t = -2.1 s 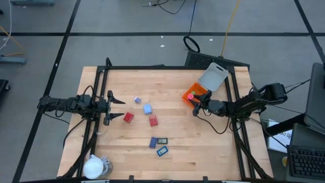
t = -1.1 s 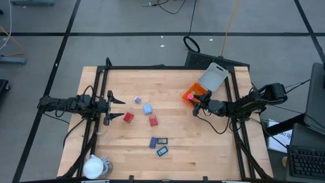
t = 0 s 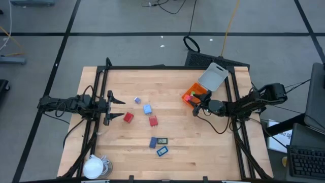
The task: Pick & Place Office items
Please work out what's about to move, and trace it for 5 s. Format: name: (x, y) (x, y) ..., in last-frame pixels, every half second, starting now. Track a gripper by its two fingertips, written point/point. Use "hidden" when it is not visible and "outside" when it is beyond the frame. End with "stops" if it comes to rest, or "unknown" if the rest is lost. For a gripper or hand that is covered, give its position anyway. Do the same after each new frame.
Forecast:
robot's left gripper: (126, 104)/(125, 114) (126, 104)/(125, 114) (126, 104)/(125, 114) (126, 104)/(125, 113) (125, 102)/(124, 112) (129, 104)/(128, 113) (133, 103)/(132, 108) (138, 112)/(139, 119) (126, 111)/(132, 116) (123, 114)/(130, 119) (123, 116)/(130, 121)
robot's right gripper: (188, 100)/(192, 95) (188, 100)/(192, 95) (188, 100)/(192, 95) (188, 100)/(192, 95) (188, 102)/(190, 96) (198, 110)/(197, 102) (201, 111)/(200, 103) (201, 111)/(200, 103) (200, 111)/(199, 104) (199, 112)/(198, 105) (199, 114)/(197, 107)

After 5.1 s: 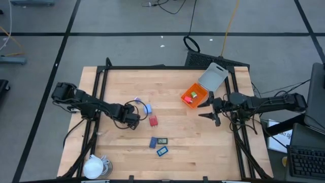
robot's left gripper: (125, 117)/(131, 121) (123, 118)/(130, 122) (123, 119)/(129, 124) (123, 120)/(129, 124) (124, 118)/(130, 123) (125, 117)/(132, 122) (125, 117)/(132, 122) (128, 115)/(134, 119) (143, 120)/(147, 125) (156, 129)/(156, 136) (159, 134)/(158, 142)
robot's right gripper: (199, 115)/(198, 107) (199, 117)/(198, 109) (199, 117)/(197, 109) (199, 116)/(197, 109) (199, 116)/(197, 109) (199, 116)/(197, 109) (199, 116)/(197, 109) (199, 116)/(197, 109) (199, 117)/(197, 110) (194, 121)/(192, 114) (190, 130)/(187, 122)

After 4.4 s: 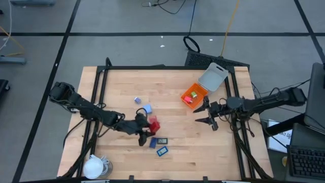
red plug adapter: (154, 128) (158, 133) (162, 138) (165, 141) (168, 141) (170, 140) (171, 141) (172, 140) (180, 136) (189, 129) (191, 126)
robot's left gripper: (154, 127)/(155, 134) (159, 134)/(158, 142) (161, 138)/(160, 146) (168, 144)/(166, 151) (169, 142)/(168, 148) (170, 139)/(169, 146) (170, 140)/(169, 146) (169, 140)/(167, 149) (170, 137)/(166, 148) (160, 121)/(157, 133) (144, 113)/(143, 124)
robot's right gripper: (195, 120)/(193, 113) (190, 128)/(188, 120) (181, 133)/(179, 121) (174, 141)/(170, 131) (176, 148)/(171, 138) (172, 145)/(168, 136) (171, 143)/(169, 138) (172, 142)/(171, 138) (182, 137)/(180, 133) (191, 131)/(189, 126) (192, 130)/(191, 126)

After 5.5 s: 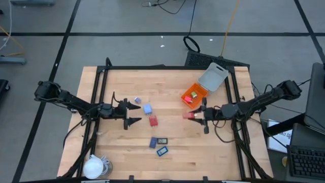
red plug adapter: (189, 116) (191, 107) (193, 98) (195, 93) (198, 93) (199, 94) (199, 94) (199, 94) hidden hidden hidden
robot's left gripper: (141, 108)/(142, 119) (142, 107)/(142, 118) (141, 106)/(142, 117) (141, 101)/(143, 113) stops
robot's right gripper: (188, 117)/(188, 113) (189, 101)/(190, 97) (193, 93)/(195, 90) (196, 90)/(199, 88) (197, 91)/(199, 89) (198, 92)/(200, 89) (199, 94)/(201, 92) (198, 95)/(201, 91) (197, 91)/(200, 87) (192, 87)/(194, 84) (184, 105)/(183, 100)

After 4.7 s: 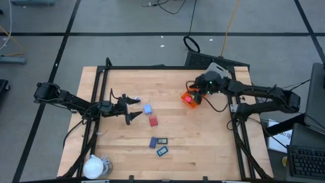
robot's left gripper: (141, 102)/(143, 112) (140, 101)/(143, 109) (137, 98)/(143, 104) (135, 98)/(144, 103) (136, 98)/(144, 103) (140, 99)/(147, 106) (141, 96)/(145, 107) (141, 96)/(144, 107) (142, 97)/(145, 107) (145, 98)/(147, 108) (144, 102)/(145, 108)
robot's right gripper: (187, 92)/(188, 88) (184, 109)/(182, 103) stops

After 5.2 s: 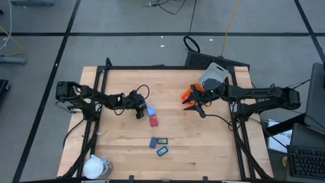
purple stamp: (143, 104) (143, 104) (143, 104) (142, 104) (147, 108) (153, 112) (159, 116) (164, 115) (164, 115) (165, 115) (165, 111)
robot's left gripper: (143, 104)/(145, 109) (142, 105)/(144, 110) (141, 106)/(143, 111) (141, 107)/(143, 110) (148, 104)/(149, 107) (154, 109)/(154, 113) (162, 116)/(162, 119) (166, 114)/(166, 117) (167, 114)/(167, 118) (164, 108)/(162, 113) (157, 101)/(156, 109)
robot's right gripper: (184, 109)/(182, 104) (184, 109)/(182, 104) (184, 110)/(183, 105) (184, 109)/(182, 104) (179, 112)/(177, 107) (166, 112)/(165, 104) (163, 118)/(162, 109) (164, 120)/(163, 113) (163, 118)/(163, 114) (163, 116)/(163, 111) (169, 106)/(169, 102)

